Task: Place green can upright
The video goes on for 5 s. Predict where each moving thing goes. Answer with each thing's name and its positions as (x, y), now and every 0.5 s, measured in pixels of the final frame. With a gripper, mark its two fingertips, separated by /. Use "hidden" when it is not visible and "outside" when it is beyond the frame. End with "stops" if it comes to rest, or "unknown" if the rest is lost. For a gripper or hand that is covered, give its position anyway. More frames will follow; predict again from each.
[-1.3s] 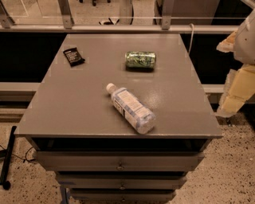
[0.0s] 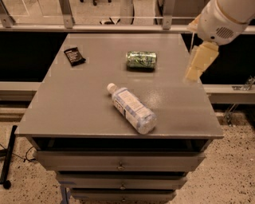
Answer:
green can: (141, 60) (141, 60) (141, 60) (141, 60) (141, 60) (141, 60) (141, 59) (143, 56) (148, 47) (151, 40) (154, 33)
robot gripper: (188, 81)/(189, 27) (160, 70)/(164, 24) (137, 65)/(144, 24) (129, 70)/(136, 32) (127, 73)/(132, 38) (127, 75)/(131, 43) (128, 72)/(131, 48) (130, 65)/(131, 49) (134, 55)/(136, 37) (137, 43)/(139, 28) (141, 32)/(142, 20)

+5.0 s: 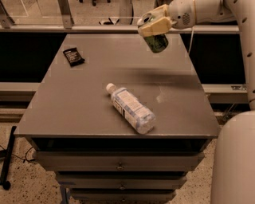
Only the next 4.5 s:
green can: (154, 33) (154, 34) (155, 40) (156, 49) (156, 55) (155, 57) (156, 59) stops
robot gripper: (141, 32)/(142, 20) (145, 31)/(148, 17) (148, 36)/(152, 23) (150, 44)/(155, 32) (151, 51)/(155, 38) (151, 54)/(155, 41) (151, 56)/(155, 43) (154, 62)/(157, 43) (169, 68)/(172, 42) (182, 72)/(186, 41)

